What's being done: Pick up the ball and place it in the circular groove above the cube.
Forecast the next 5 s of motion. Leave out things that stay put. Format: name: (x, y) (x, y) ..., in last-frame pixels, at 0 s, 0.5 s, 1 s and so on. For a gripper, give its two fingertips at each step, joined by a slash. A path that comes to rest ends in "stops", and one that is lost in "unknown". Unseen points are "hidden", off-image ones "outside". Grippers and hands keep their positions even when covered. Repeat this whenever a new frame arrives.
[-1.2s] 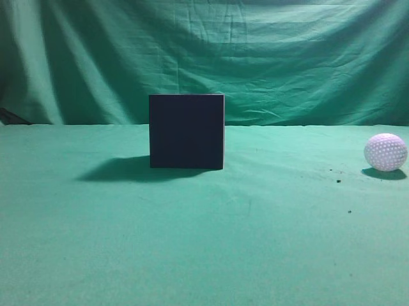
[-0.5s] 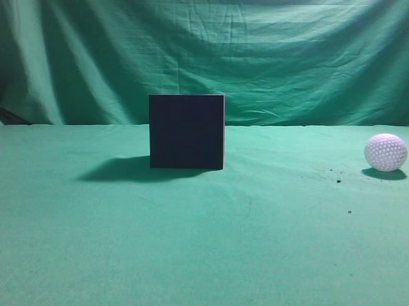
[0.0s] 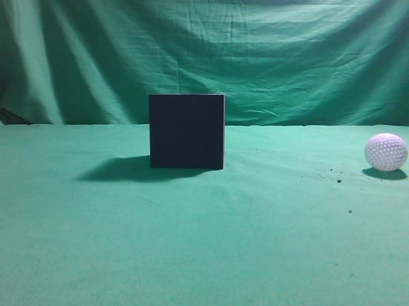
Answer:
white dimpled ball: (386, 152) (386, 152) (386, 152) (386, 152) (386, 152) (324, 126) (261, 100) (199, 74) (192, 87) (190, 94) (190, 94)
robot's right gripper: outside outside outside outside (362, 148)/outside (363, 157)/(387, 153) (238, 51)/(260, 53) (181, 84)/(203, 84) (169, 87)/(209, 88) outside outside

